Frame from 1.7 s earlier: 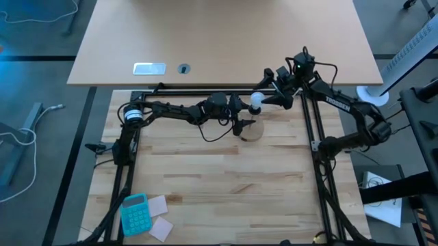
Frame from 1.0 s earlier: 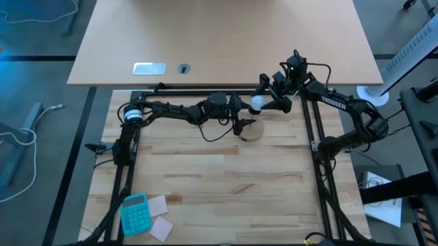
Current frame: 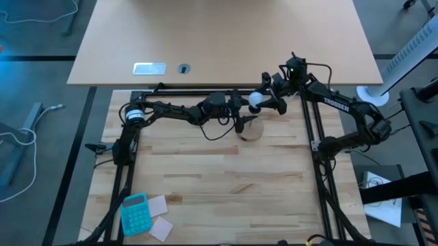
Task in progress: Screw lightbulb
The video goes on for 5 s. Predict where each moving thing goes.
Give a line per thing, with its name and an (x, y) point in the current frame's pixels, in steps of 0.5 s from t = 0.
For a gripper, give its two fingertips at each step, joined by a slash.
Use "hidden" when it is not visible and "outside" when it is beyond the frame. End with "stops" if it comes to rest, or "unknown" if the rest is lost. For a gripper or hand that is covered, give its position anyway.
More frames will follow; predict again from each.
white light bulb: (256, 100) (257, 98) (258, 96) (258, 95) (258, 87) (258, 80) (258, 77) (259, 75) (260, 78) (262, 83) (265, 89)
lamp with black socket and round wooden base: (251, 125) (251, 124) (251, 122) (251, 121) (251, 114) (250, 107) (251, 103) (252, 101) (254, 104) (255, 110) (257, 116)
robot's left gripper: (255, 104)/(258, 116) (257, 103)/(259, 115) (260, 106)/(261, 113) (260, 103)/(261, 109) (258, 95)/(260, 102) (257, 87)/(260, 93) (255, 83)/(260, 89) (253, 81)/(258, 86) (256, 83)/(261, 88) (260, 89)/(264, 95) (265, 98)/(268, 104)
robot's right gripper: (256, 105)/(251, 95) (257, 103)/(253, 92) (257, 104)/(253, 93) (257, 100)/(254, 89) (255, 93)/(254, 82) (253, 84)/(256, 74) (251, 80)/(256, 71) (251, 77)/(258, 69) (252, 81)/(260, 71) (255, 88)/(261, 76) (257, 100)/(258, 86)

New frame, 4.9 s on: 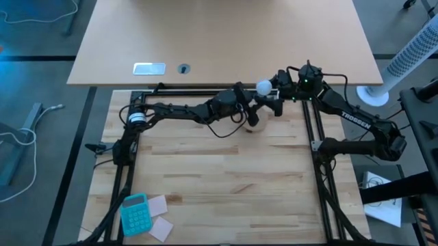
white light bulb: (264, 87) (266, 93) (269, 99) (270, 102) (269, 97) (267, 88) (262, 80) (262, 80) (267, 95) (270, 108) (269, 105)
lamp with black socket and round wooden base: (257, 115) (259, 120) (261, 126) (262, 129) (260, 125) (257, 116) (252, 107) (253, 109) (259, 123) (264, 134) (265, 133)
robot's left gripper: (263, 95)/(266, 102) (268, 106)/(270, 113) (271, 110)/(272, 118) (271, 111)/(272, 118) (271, 110)/(272, 117) (264, 96)/(267, 103) (255, 85)/(259, 91) (256, 88)/(260, 94) (266, 103)/(269, 110) (272, 115)/(274, 122) (273, 116)/(274, 124)
robot's right gripper: (256, 98)/(259, 84) (262, 106)/(260, 90) (267, 111)/(262, 95) (268, 112)/(263, 96) (266, 108)/(263, 95) (261, 92)/(264, 81) (254, 81)/(259, 72) (257, 84)/(264, 72) (263, 101)/(265, 84) (271, 118)/(264, 100) (271, 116)/(264, 101)

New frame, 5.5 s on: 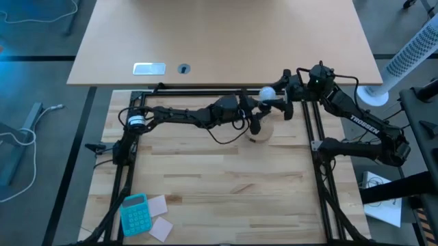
white light bulb: (268, 95) (264, 82) (268, 89) (274, 107) (275, 112) (275, 109) (268, 92) (262, 74) (272, 94) (276, 113) (274, 106)
lamp with black socket and round wooden base: (261, 124) (257, 112) (261, 118) (266, 135) (268, 140) (267, 138) (263, 122) (258, 105) (264, 122) (268, 140) (269, 135)
robot's left gripper: (268, 103)/(271, 110) (260, 86)/(264, 92) (268, 96)/(270, 103) (277, 116)/(278, 124) (279, 122)/(279, 130) (278, 119)/(279, 127) (267, 96)/(272, 102) (263, 84)/(268, 90) (273, 103)/(275, 111) (279, 121)/(279, 129) (277, 114)/(279, 122)
robot's right gripper: (263, 100)/(263, 88) (254, 85)/(259, 74) (263, 99)/(264, 83) (278, 116)/(268, 99) (279, 126)/(266, 108) (273, 119)/(265, 106) (260, 97)/(260, 85) (254, 92)/(258, 79) (270, 107)/(266, 87) (281, 121)/(268, 104) (274, 113)/(267, 101)

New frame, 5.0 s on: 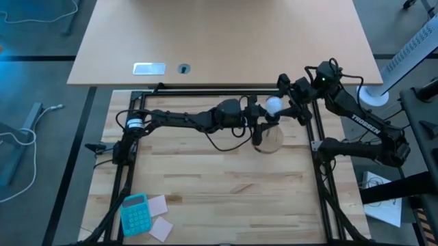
white light bulb: (274, 106) (266, 83) (266, 84) (274, 107) (273, 104) (267, 89) (264, 78) (274, 105) (276, 109) (272, 99) (269, 89)
lamp with black socket and round wooden base: (269, 135) (263, 114) (260, 114) (265, 135) (266, 132) (261, 118) (255, 107) (268, 132) (268, 138) (264, 128) (261, 118)
robot's left gripper: (277, 114)/(279, 122) (266, 88)/(270, 95) (267, 88)/(270, 95) (277, 117)/(277, 125) (277, 119)/(277, 127) (267, 91)/(271, 98) (261, 85)/(265, 91) (276, 113)/(277, 121) (278, 118)/(279, 126) (272, 102)/(275, 109) (261, 87)/(266, 93)
robot's right gripper: (274, 113)/(267, 101) (261, 88)/(264, 76) (261, 93)/(264, 77) (276, 117)/(266, 98) (278, 119)/(268, 105) (263, 90)/(264, 79) (255, 87)/(260, 73) (276, 112)/(266, 94) (282, 120)/(268, 104) (268, 102)/(264, 91) (255, 86)/(259, 74)

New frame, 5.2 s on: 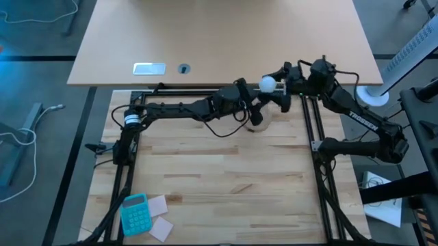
white light bulb: (267, 85) (268, 88) (269, 90) (266, 83) (270, 93) (275, 104) (274, 103) (267, 89) (268, 91) (274, 105) (269, 88)
lamp with black socket and round wooden base: (259, 114) (262, 118) (264, 122) (262, 116) (261, 126) (263, 136) (262, 133) (258, 117) (260, 119) (266, 134) (263, 119)
robot's left gripper: (266, 93)/(270, 100) (277, 116)/(278, 124) (276, 113)/(278, 121) (263, 85)/(268, 91) (272, 101)/(274, 108) (277, 120)/(277, 127) (275, 112)/(277, 119) (261, 85)/(266, 91) (271, 103)/(274, 111) (276, 112)/(277, 120) (265, 90)/(270, 96)
robot's right gripper: (261, 93)/(262, 78) (280, 118)/(268, 102) (273, 111)/(266, 100) (260, 79)/(265, 69) (268, 101)/(264, 84) (282, 119)/(268, 104) (274, 111)/(267, 101) (258, 80)/(261, 70) (270, 103)/(264, 86) (277, 112)/(268, 99) (263, 86)/(264, 75)

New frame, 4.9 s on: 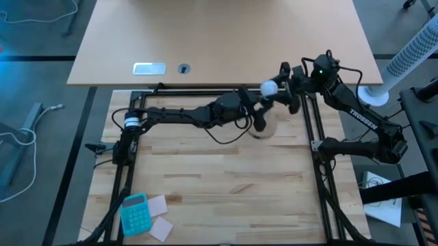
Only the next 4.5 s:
white light bulb: (269, 89) (270, 87) (274, 96) (269, 89) (262, 82) (264, 87) (270, 91) (273, 96) stops
lamp with black socket and round wooden base: (263, 120) (264, 117) (267, 125) (262, 119) (257, 111) (259, 115) (263, 117) stops
robot's left gripper: (270, 97)/(273, 104) (264, 88)/(269, 94) (278, 110)/(280, 117) (269, 94)/(274, 101) (261, 85)/(266, 90) (260, 96)/(264, 102) (271, 95)/(276, 101) (269, 99)/(274, 108) (257, 109)/(262, 123) (259, 102)/(266, 114)
robot's right gripper: (266, 95)/(264, 84) (257, 87)/(259, 75) (279, 113)/(267, 99) (265, 95)/(262, 84) (255, 90)/(256, 77) (280, 89)/(282, 71) (278, 90)/(282, 75) (277, 91)/(281, 77) (279, 86)/(284, 77) (277, 89)/(285, 82)

